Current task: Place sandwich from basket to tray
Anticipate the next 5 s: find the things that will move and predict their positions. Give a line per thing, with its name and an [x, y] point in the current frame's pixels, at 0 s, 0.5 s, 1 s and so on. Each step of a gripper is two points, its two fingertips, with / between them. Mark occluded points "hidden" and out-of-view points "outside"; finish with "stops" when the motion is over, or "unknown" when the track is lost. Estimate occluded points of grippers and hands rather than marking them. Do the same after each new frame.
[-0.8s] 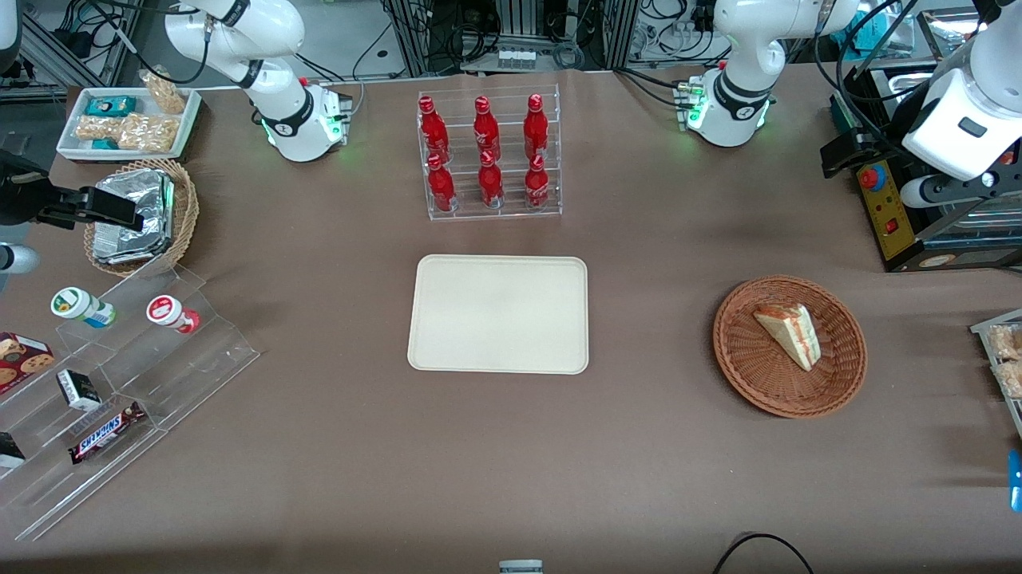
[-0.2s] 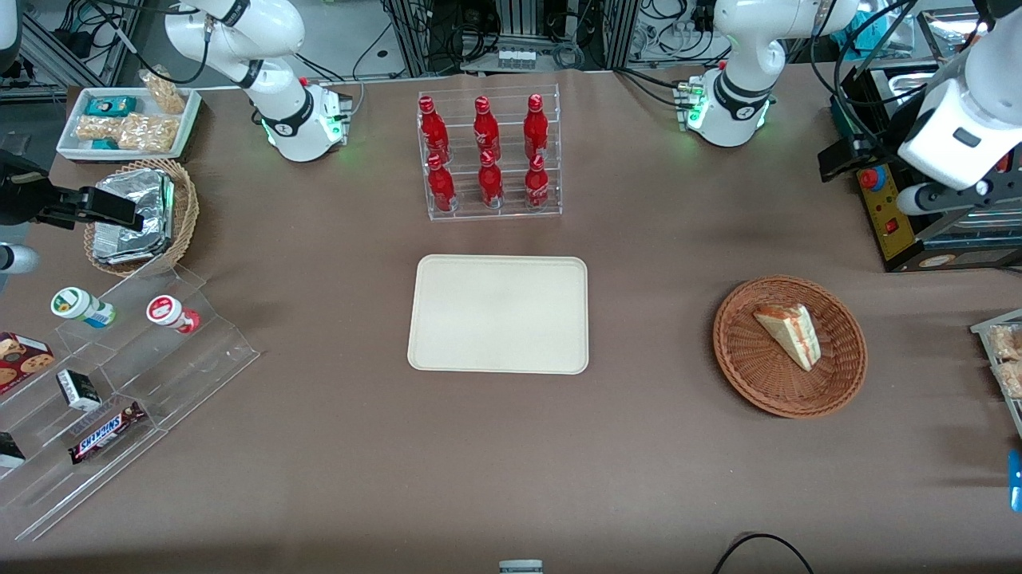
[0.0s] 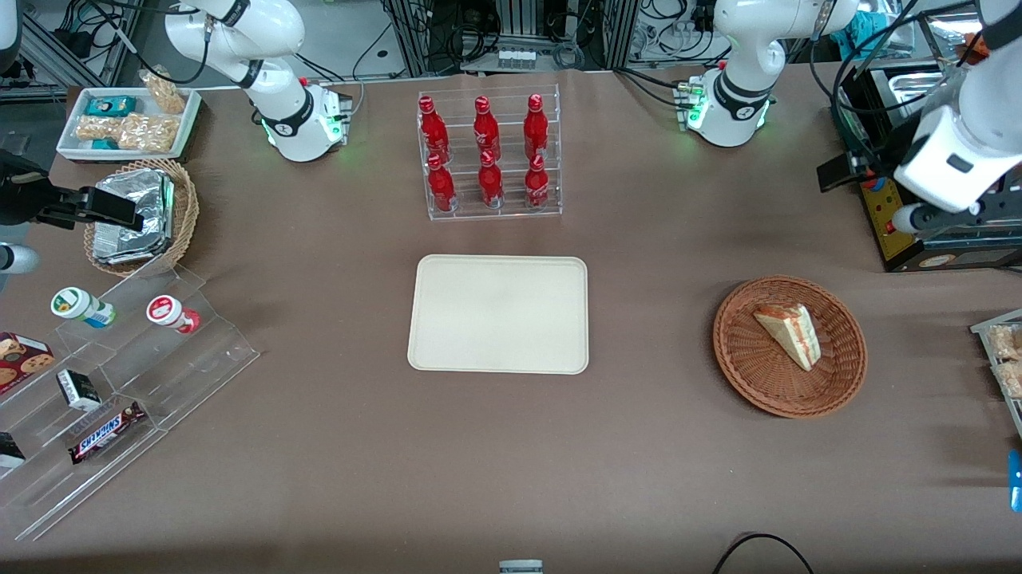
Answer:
wrapped triangular sandwich: [790, 335] [790, 335] [790, 335] [790, 335] [790, 335] [790, 335] [779, 329] [757, 319] [664, 305] [552, 292] [541, 301]
gripper: [824, 184]/[890, 172] [818, 237]/[873, 222] [797, 282]/[841, 264] [796, 318]/[831, 293] [784, 328]/[817, 302] [770, 333]/[800, 309] [777, 325]/[787, 317] [752, 306]/[760, 302] [653, 274]/[662, 273] [543, 265]/[551, 264] [537, 276]/[546, 275]

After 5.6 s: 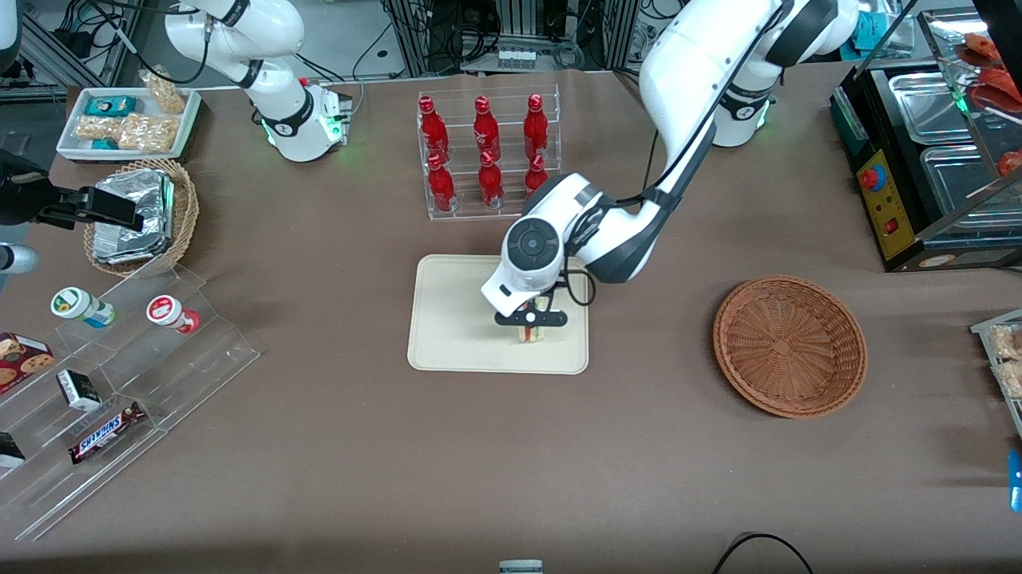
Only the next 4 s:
wrapped triangular sandwich: [529, 311] [510, 311] [495, 311] stops
gripper: [527, 286]/[537, 286] [504, 298]/[513, 298] [488, 293]/[503, 293] [475, 295]/[517, 295] [494, 297]/[538, 295] [585, 291]/[639, 295] [721, 270]/[784, 272] [800, 219]/[867, 211] [823, 201]/[888, 190]

